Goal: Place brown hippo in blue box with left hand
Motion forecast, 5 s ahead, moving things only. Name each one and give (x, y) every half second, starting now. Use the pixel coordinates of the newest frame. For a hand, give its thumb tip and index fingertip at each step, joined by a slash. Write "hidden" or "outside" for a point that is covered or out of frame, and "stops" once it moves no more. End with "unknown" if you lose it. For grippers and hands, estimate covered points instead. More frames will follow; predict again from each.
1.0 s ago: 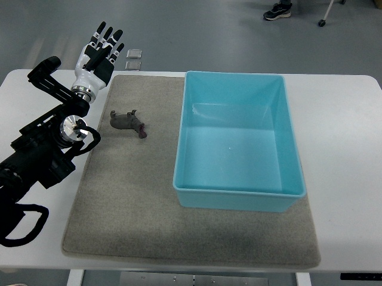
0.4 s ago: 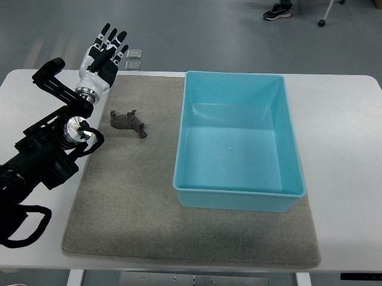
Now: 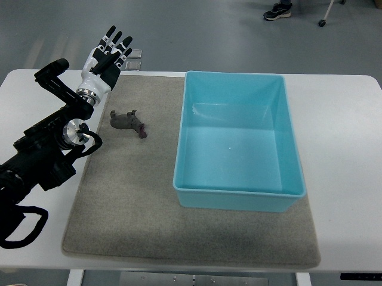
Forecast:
brown toy hippo: (128, 122) (128, 122) (128, 122) (128, 122) (128, 122) (128, 122) (128, 123) (128, 124) (126, 123) (129, 101) (142, 75)
black and white robot hand: (131, 38)/(114, 26) (148, 39)/(131, 12) (158, 73)/(153, 34) (144, 103)/(157, 60) (123, 128)/(152, 92) (123, 135)/(155, 103) (124, 134)/(150, 110) (124, 132)/(144, 117) (126, 128)/(136, 121) (128, 106)/(139, 99) (141, 80)/(152, 72)

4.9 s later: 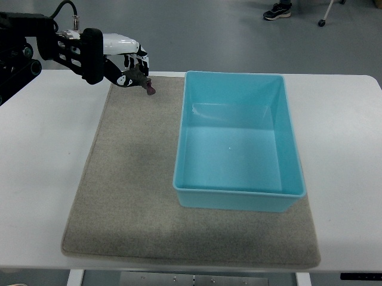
brown toy hippo: (137, 78) (163, 62) (205, 83) (224, 113) (227, 125) (225, 141) (223, 148) stops
black and white robot hand: (135, 83)/(146, 75) (161, 68)/(174, 58) (203, 89)/(217, 78) (222, 118)/(237, 108) (224, 129)/(244, 116) (224, 124)/(249, 102) (216, 97)/(242, 51) (191, 53)/(193, 5) (153, 9)/(127, 0) (121, 0)/(101, 0) (105, 0)/(89, 0)

